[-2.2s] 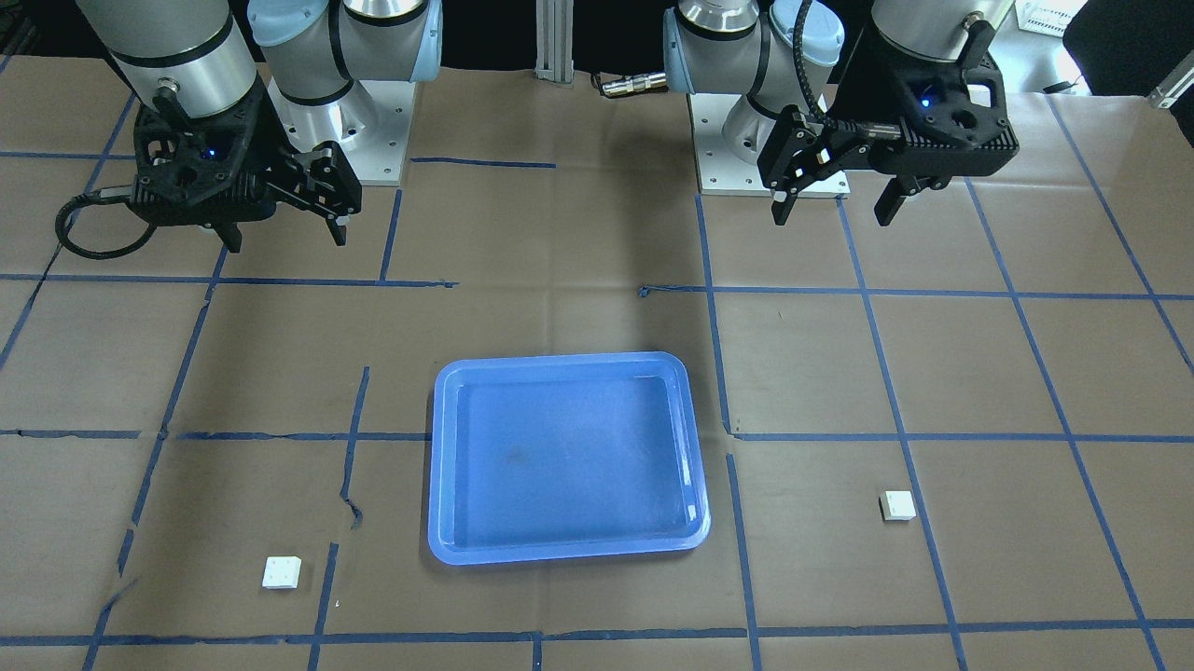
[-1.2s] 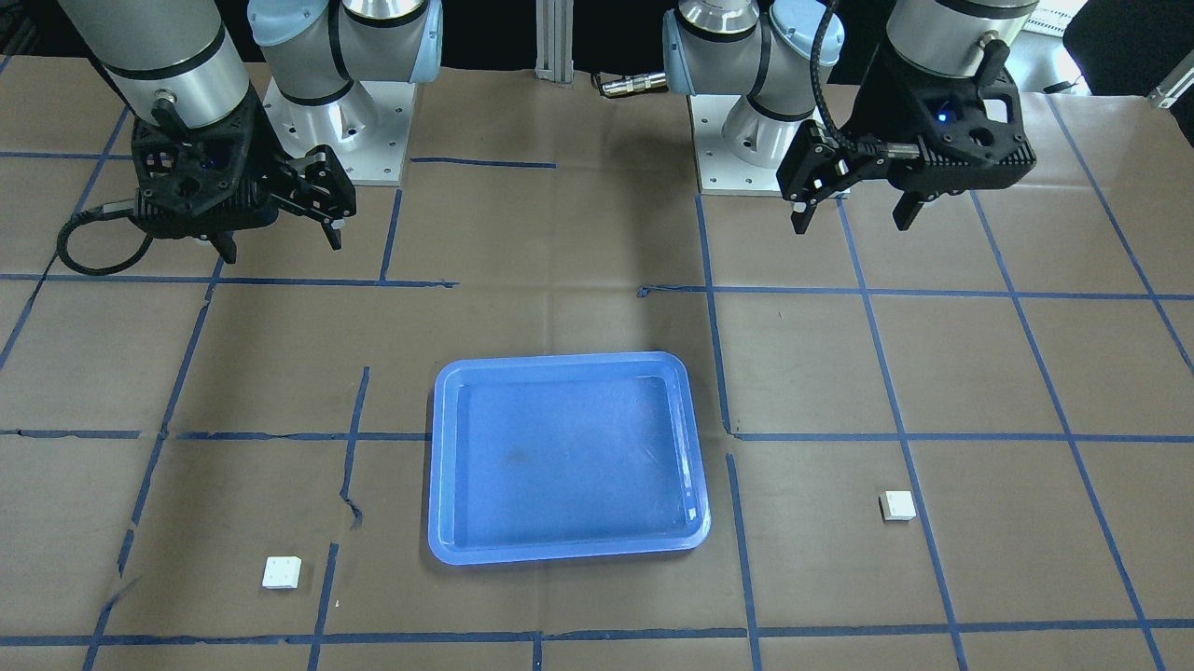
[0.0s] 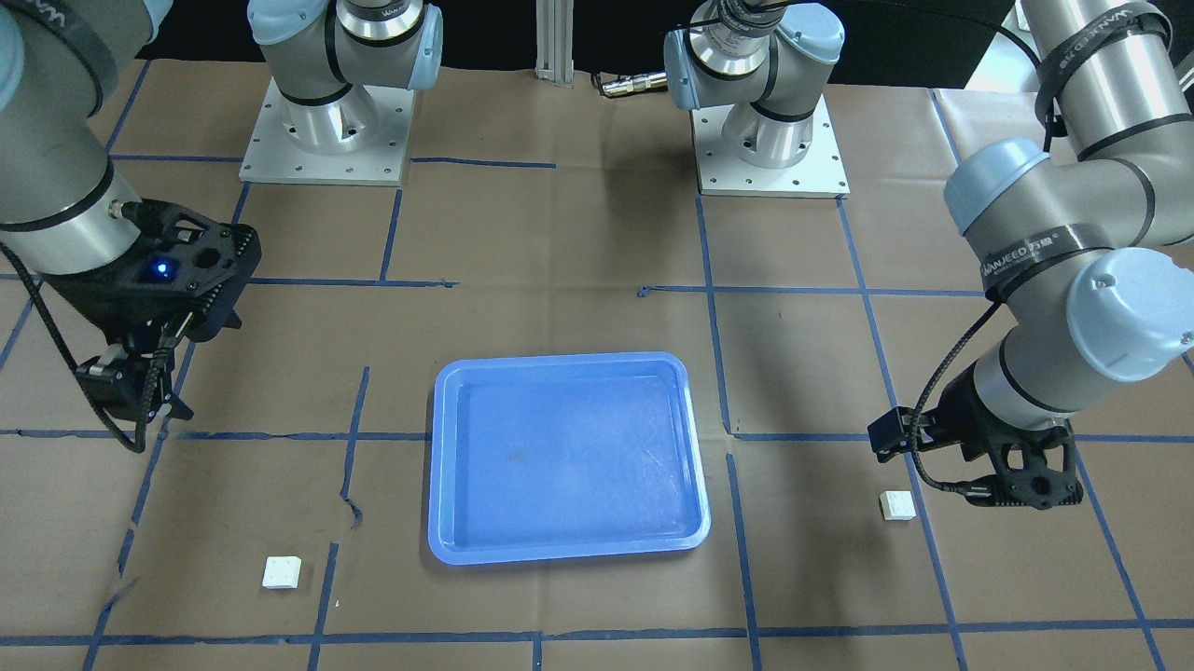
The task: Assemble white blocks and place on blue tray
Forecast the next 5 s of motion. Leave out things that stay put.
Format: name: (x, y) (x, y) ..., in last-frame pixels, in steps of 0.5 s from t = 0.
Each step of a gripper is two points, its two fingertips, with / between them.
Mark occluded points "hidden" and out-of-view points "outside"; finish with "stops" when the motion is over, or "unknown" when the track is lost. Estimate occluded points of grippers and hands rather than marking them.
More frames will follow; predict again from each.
small white block: (897, 505) (897, 505) (898, 506) (899, 508) (877, 504) (775, 482) (674, 461) (585, 441) (581, 439) stops
small white block: (282, 572) (282, 572) (282, 572) (282, 572) (282, 572) (282, 572) (282, 572) (280, 571) (265, 565) (250, 558) (237, 550)
robot's left gripper: (958, 452)/(879, 453) (946, 487)/(874, 484) (930, 501)/(862, 495) (913, 505)/(866, 500) (906, 505)/(880, 501) (836, 508)/(808, 495) (683, 484)/(666, 463) (588, 451)/(580, 427) (573, 450)/(568, 426) stops
robot's right gripper: (232, 331)/(186, 413) (183, 441)/(155, 538) (174, 516)/(151, 619) (203, 528)/(179, 624) (256, 522)/(241, 607) (277, 526)/(271, 605) (276, 531)/(270, 606) (276, 533)/(271, 599) (278, 550)/(276, 583) (263, 557)/(260, 588) (232, 535)/(226, 568)

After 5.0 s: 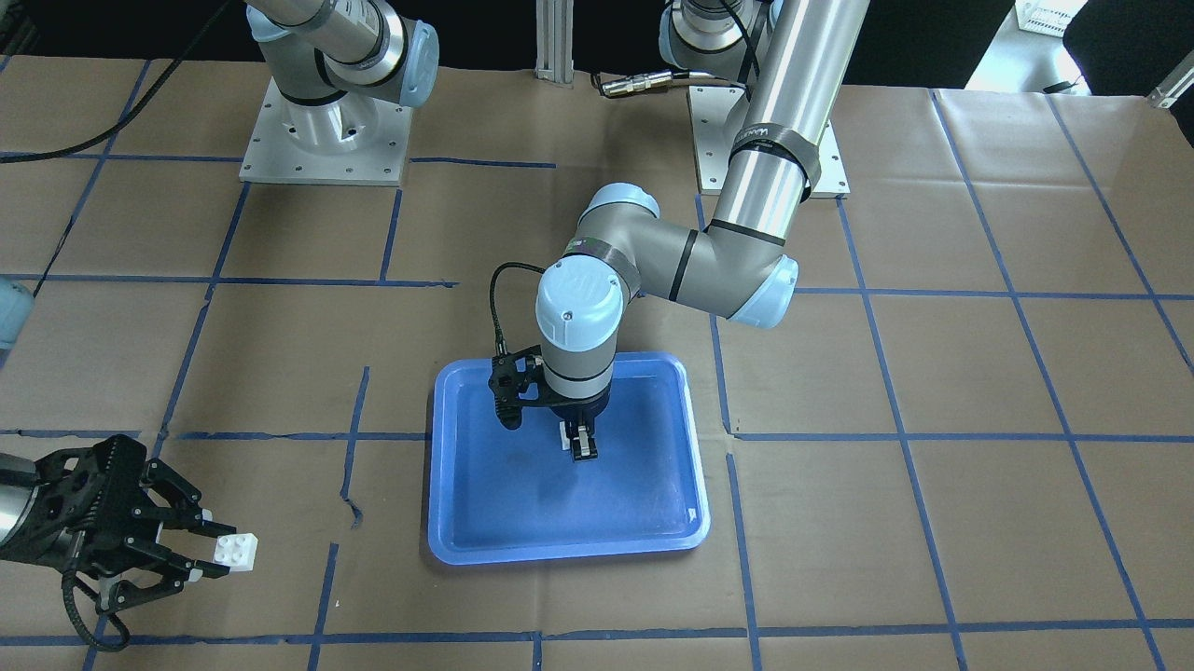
small white block: (235, 552) (292, 503) (348, 454) (426, 432) (502, 431) (521, 443) (535, 446) (544, 440) stops
robot's left gripper: (577, 450)/(573, 422) (592, 444)/(580, 382) (657, 364)/(632, 298) (737, 293)/(693, 230) (829, 272)/(748, 230) (855, 272)/(764, 265) (844, 254)/(755, 250) (840, 247)/(752, 247) stops
robot's right gripper: (233, 537)/(227, 570) (260, 470)/(254, 501) (330, 423)/(326, 451) (424, 418)/(420, 445) (504, 416)/(501, 442) (518, 434)/(516, 459) (530, 435)/(528, 460) (539, 425)/(538, 449) stops

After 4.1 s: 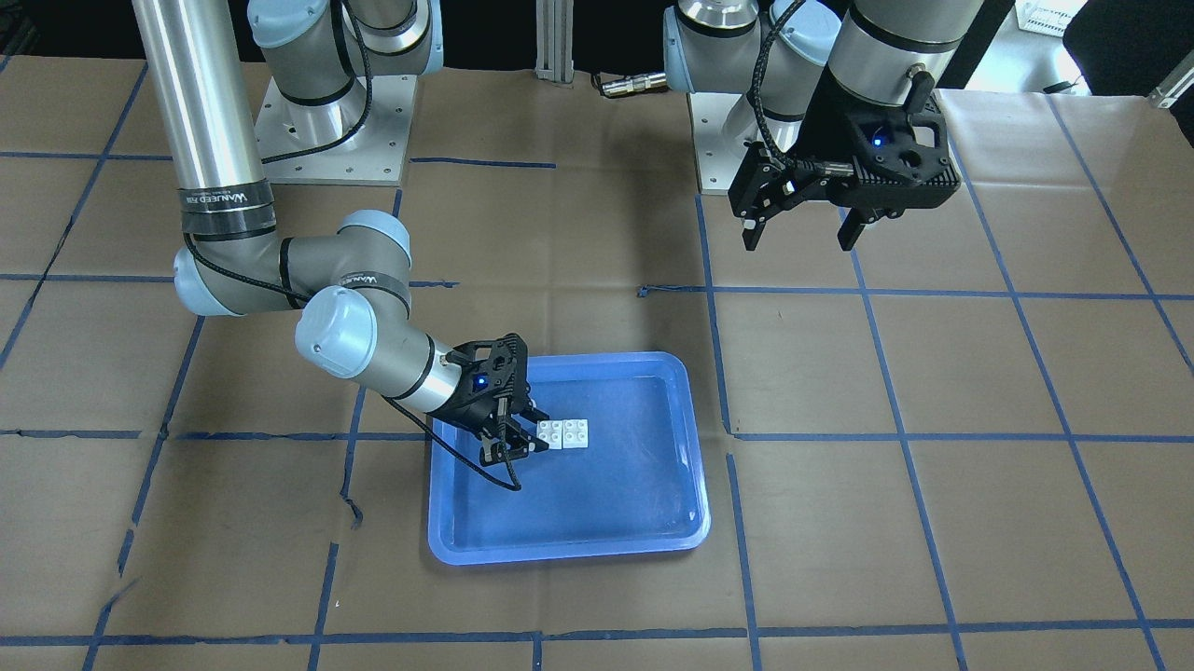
robot's right gripper: (544, 422)/(543, 445) (544, 421)/(543, 445) (544, 421)/(543, 445) (544, 421)/(543, 445) (543, 422)/(542, 445) (544, 423)/(543, 446) (550, 415)/(549, 447) (551, 401)/(548, 464) (532, 420)/(511, 489) (459, 411)/(410, 482) (384, 361)/(302, 410)

